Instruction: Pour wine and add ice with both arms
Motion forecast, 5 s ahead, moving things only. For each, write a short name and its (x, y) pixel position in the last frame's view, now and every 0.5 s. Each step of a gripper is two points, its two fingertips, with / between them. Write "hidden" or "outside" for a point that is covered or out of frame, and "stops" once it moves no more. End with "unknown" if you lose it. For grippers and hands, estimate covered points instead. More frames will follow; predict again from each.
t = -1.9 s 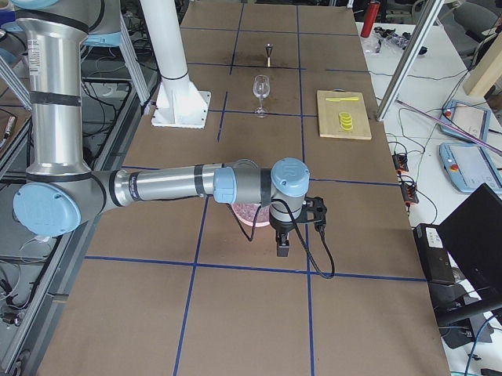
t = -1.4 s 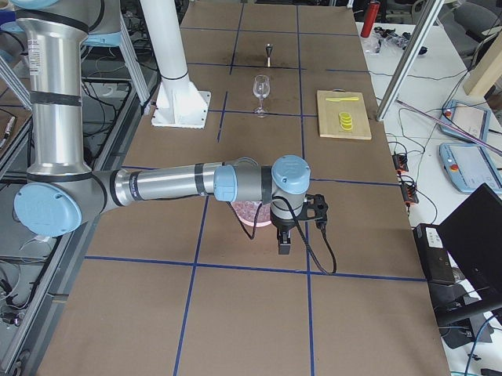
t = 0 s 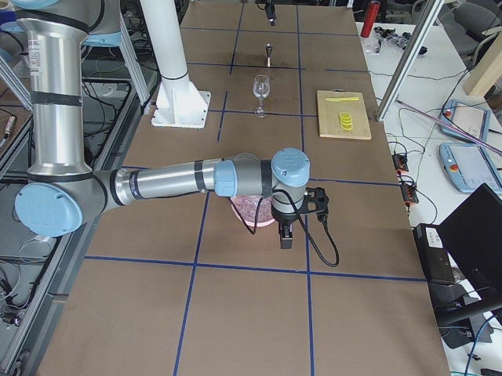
robot's left gripper: (276, 19)/(274, 25) (263, 28)/(262, 34) (254, 38)/(254, 45) (259, 47)/(260, 56) (263, 48)/(265, 57) (266, 51)/(268, 59) (269, 50)/(270, 58) (271, 50)/(272, 57) (273, 52)/(274, 58) stops
robot's right gripper: (282, 217)/(284, 244) (282, 213)/(286, 239) (290, 206)/(294, 232) (291, 204)/(295, 230) (291, 204)/(295, 230) (291, 202)/(294, 228) (291, 201)/(295, 227) stops

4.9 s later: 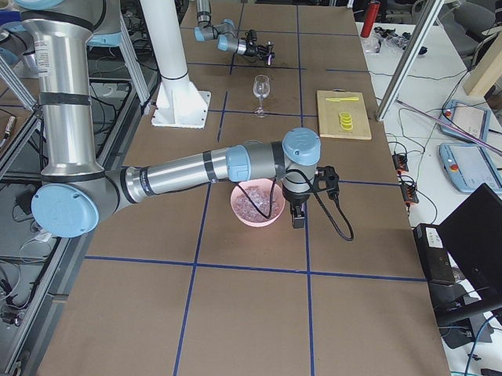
steel jigger: (269, 55) (272, 48) (274, 43) (276, 37) (278, 31) (279, 29) (277, 35) (272, 46) (269, 54) stops
robot's left gripper: (275, 53)/(276, 55) (278, 48)/(278, 50) (280, 42)/(281, 44) (282, 38)/(283, 39) (285, 31)/(285, 33) (287, 29)/(287, 31) (288, 32)/(287, 34) (282, 47)/(280, 50) (277, 57)/(275, 61) (275, 61)/(274, 64) (275, 62)/(273, 66)
robot's right gripper: (292, 198)/(296, 224) (292, 194)/(295, 220) (291, 181)/(291, 206) (283, 178)/(282, 200) (277, 178)/(275, 200) (274, 176)/(269, 197) (268, 176)/(262, 197) (265, 178)/(258, 198) (261, 180)/(254, 200) stops

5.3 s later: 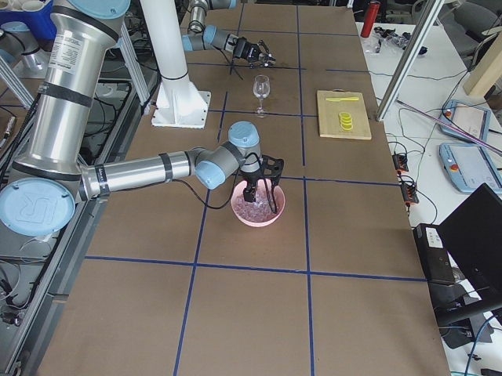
steel jigger: (266, 58) (266, 57) (267, 57) (267, 58) (267, 59) (266, 58) (265, 56) (264, 54) (267, 51) (271, 48) (275, 44)
robot's left gripper: (276, 60)/(275, 64) (277, 58)/(276, 62) (278, 56)/(277, 60) (278, 57)/(277, 61) (277, 59)/(276, 63) (277, 59)/(276, 62) (276, 56)/(274, 60) (276, 56)/(274, 60) (277, 61)/(275, 64) (280, 57)/(278, 59) (283, 47)/(281, 50)

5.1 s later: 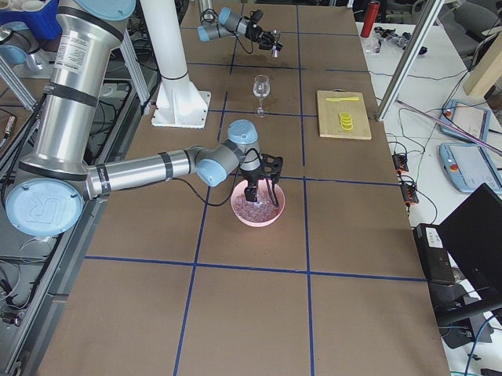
steel jigger: (275, 44) (274, 38) (274, 33) (273, 34) (273, 36) (273, 37) (273, 38) (272, 40) (271, 43) (270, 46) (268, 52)
clear ice cube: (259, 204) (259, 204) (259, 204) (259, 204) (259, 204) (259, 203) (259, 201) (260, 197) (263, 188) (266, 178) (270, 164)
robot's left gripper: (283, 46)/(282, 48) (282, 38)/(281, 40) (281, 36)/(280, 38) (281, 37)/(279, 39) (280, 38)/(279, 40) (280, 40)/(279, 42) (280, 40)/(279, 42) (280, 41)/(278, 43) (279, 44)/(278, 46) (276, 48)/(275, 50) (274, 54)/(273, 56)
robot's right gripper: (261, 180)/(255, 200) (260, 186)/(253, 205) (261, 190)/(254, 209) (260, 194)/(254, 210) (259, 195)/(253, 209) (257, 196)/(253, 208) (256, 200)/(254, 205) (256, 196)/(254, 202) (258, 188)/(256, 194) (263, 176)/(261, 182) (268, 161)/(267, 168)

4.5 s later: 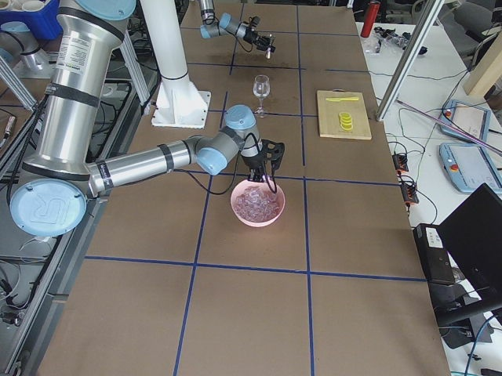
clear ice cube: (266, 178) (270, 164) (272, 158) (273, 154) (275, 150) (278, 144) (281, 134) (283, 120) (286, 106) (280, 94) (273, 82)
robot's left gripper: (276, 49)/(275, 50) (274, 54)/(273, 56) (274, 54)/(273, 56) (274, 53)/(273, 57) (273, 52)/(271, 58) (269, 50)/(265, 57) (266, 50)/(261, 57) (259, 45)/(253, 52) (253, 43)/(247, 50) (251, 39)/(246, 47) (251, 37)/(245, 44)
robot's right gripper: (264, 175)/(262, 181) (269, 161)/(267, 167) (271, 154)/(270, 161) (272, 152)/(271, 158) (274, 148)/(273, 154) (277, 141)/(276, 147) (279, 134)/(278, 140) (280, 127)/(279, 133) (283, 108)/(282, 115) (280, 82)/(279, 88) (271, 71)/(270, 76)

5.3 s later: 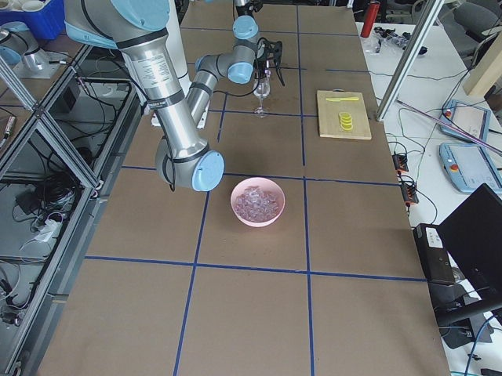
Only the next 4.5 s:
clear ice cube: (267, 74) (265, 74) (262, 75) (262, 83) (261, 91) stops
robot's left gripper: (254, 34)/(249, 40) (254, 31)/(249, 38) (251, 28)/(246, 35) (254, 25)/(248, 32) (262, 21)/(257, 28) (283, 2)/(278, 12) outside outside outside outside
robot's right gripper: (265, 71)/(264, 77) (259, 73)/(258, 78) (259, 73)/(259, 78) (260, 68)/(258, 79) (260, 60)/(257, 78) (275, 64)/(272, 82) (293, 88)/(295, 105) (317, 132)/(323, 149) (326, 183)/(337, 204) (316, 212)/(325, 236)

